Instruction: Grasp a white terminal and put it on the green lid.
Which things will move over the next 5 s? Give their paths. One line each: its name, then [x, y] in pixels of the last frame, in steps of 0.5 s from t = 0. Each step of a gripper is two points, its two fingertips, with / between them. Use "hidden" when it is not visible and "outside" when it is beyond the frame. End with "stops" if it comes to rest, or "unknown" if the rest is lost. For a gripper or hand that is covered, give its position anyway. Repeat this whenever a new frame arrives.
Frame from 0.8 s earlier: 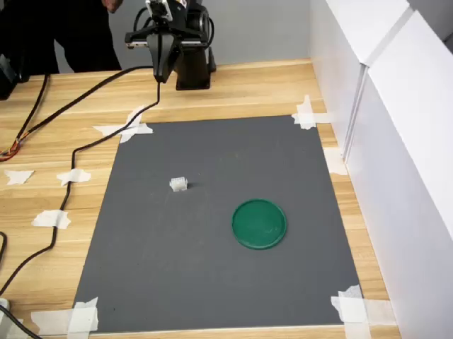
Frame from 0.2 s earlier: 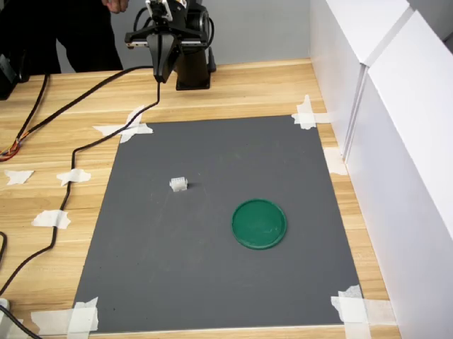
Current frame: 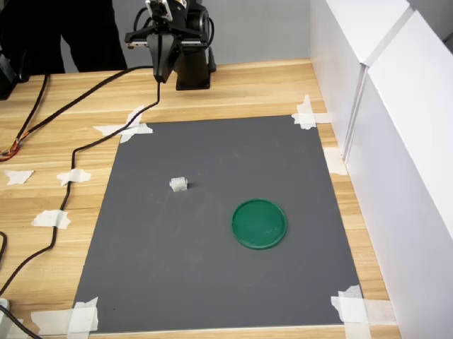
gripper: [161, 81]/[161, 81] [161, 81]/[161, 81] [161, 81]/[161, 81] [155, 74]/[155, 74] [155, 77]/[152, 77] [177, 103]/[135, 110] [198, 129]/[154, 142] [209, 160]/[167, 174] [209, 167]/[168, 180] [205, 163]/[165, 176] [195, 166]/[154, 178]

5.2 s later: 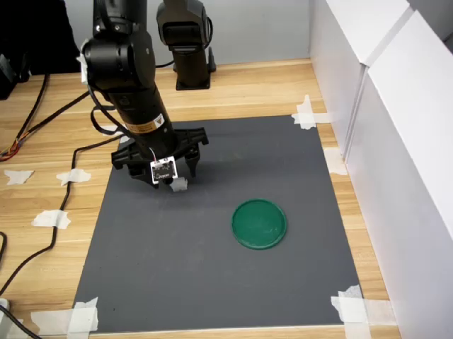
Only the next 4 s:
white terminal block: [178, 184] [178, 184] [178, 184] [208, 192] [243, 211] [249, 218] stops
gripper: [195, 172]/[154, 184] [196, 177]/[156, 189] [191, 180]/[162, 189] [200, 184]/[181, 191] [252, 205]/[234, 216] [258, 214]/[239, 226] [235, 184]/[201, 197] [134, 87]/[134, 87] [154, 76]/[154, 76]

